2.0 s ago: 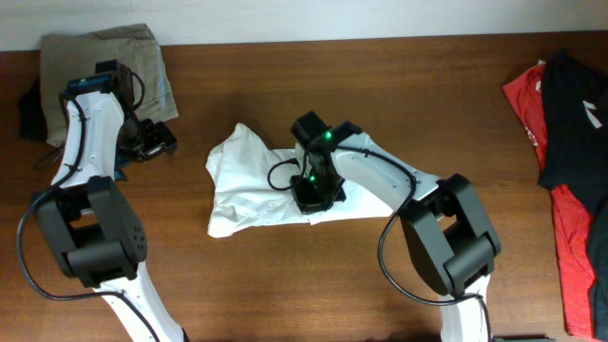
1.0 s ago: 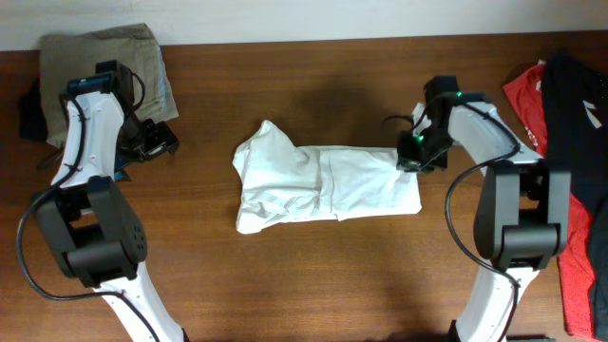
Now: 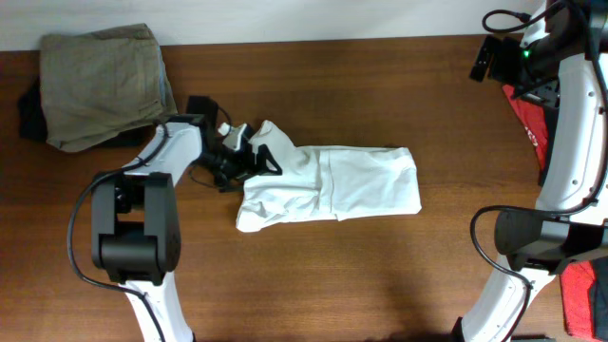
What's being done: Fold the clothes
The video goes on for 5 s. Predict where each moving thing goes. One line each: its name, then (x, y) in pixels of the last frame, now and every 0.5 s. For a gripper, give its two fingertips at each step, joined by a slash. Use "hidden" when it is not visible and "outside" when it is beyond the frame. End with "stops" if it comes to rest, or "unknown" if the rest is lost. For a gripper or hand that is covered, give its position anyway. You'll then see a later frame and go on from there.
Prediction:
white T-shirt with green print: (321, 181) (283, 178) (279, 172) (307, 178) (309, 174) (310, 173) (312, 173) (319, 173) (326, 173) stops
robot's left gripper: (250, 184)/(279, 171) (222, 172)/(222, 172) (266, 146)/(266, 146) (326, 179)/(328, 180) (341, 150)/(374, 160) (157, 123)/(201, 108) (173, 183)/(210, 165) stops
robot's right gripper: (470, 76)/(520, 95) (464, 91)/(513, 108) (401, 156)/(440, 167) (396, 159)/(435, 172) (395, 157)/(433, 170) (339, 145)/(371, 145) (287, 155)/(323, 146) (320, 151)/(320, 151) (375, 149)/(412, 150) (328, 219)/(362, 210) (344, 221)/(349, 220)

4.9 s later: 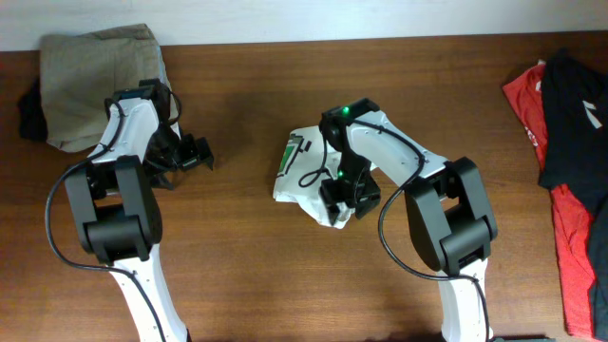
white T-shirt with green print: (323, 174) (335, 165) (343, 167) (345, 167) (349, 166) (355, 164) (362, 163) (363, 162) (363, 162) (347, 155) (269, 116)
robot's left gripper: (173, 186)/(210, 167) (173, 186)/(210, 167) (173, 185)/(210, 167) (173, 185)/(210, 167) (173, 185)/(210, 167) (243, 180)/(274, 167) (319, 197)/(351, 183) (271, 151)/(299, 134) (286, 181)/(320, 168) (314, 181)/(344, 166) (280, 151)/(281, 151)
robot's right gripper: (333, 224)/(355, 219) (380, 200)/(380, 200) (389, 137)/(410, 138) (372, 157)/(378, 157) (384, 152)/(407, 154) (511, 81)/(556, 106) (535, 87)/(580, 115) stops

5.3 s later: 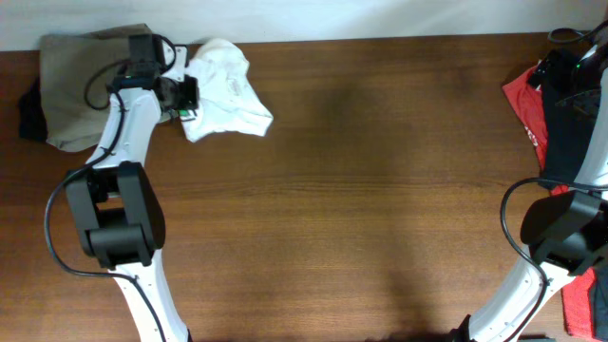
white T-shirt with green print: (222, 93) (156, 59) (128, 57) (108, 73) (92, 86) (91, 90) (81, 91) stops
robot's left gripper: (190, 95)/(192, 95) (119, 45)/(121, 45) (97, 58)/(99, 57) (25, 125)/(61, 97) (85, 100)/(85, 100) (61, 58)/(64, 56) (46, 102)/(63, 90) (68, 41)/(121, 19) (130, 79)/(180, 60) stops
robot's right gripper: (535, 87)/(579, 115) (535, 87)/(579, 115) (535, 87)/(579, 115) (535, 87)/(579, 115) (535, 87)/(579, 115) (535, 87)/(579, 115) (535, 87)/(579, 115) (535, 87)/(579, 115) (499, 86)/(551, 109) (473, 159)/(544, 149) (478, 215)/(546, 212)

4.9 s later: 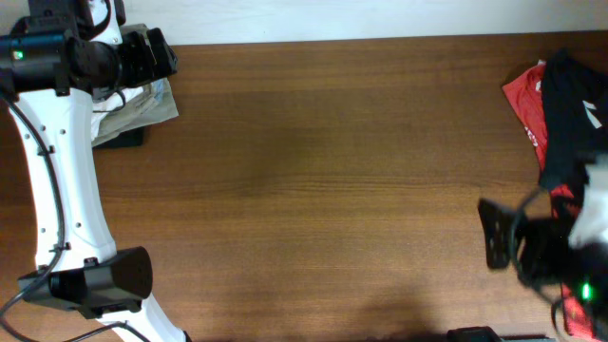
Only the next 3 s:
robot's left gripper: (131, 79)/(180, 61) (131, 79)/(180, 61) (131, 79)/(180, 61) (131, 79)/(180, 61) (132, 94)/(181, 75) (149, 208)/(201, 202) (148, 220)/(198, 214)
robot's right gripper: (478, 194)/(548, 190) (411, 216)/(461, 199) (422, 208)/(470, 204) stops

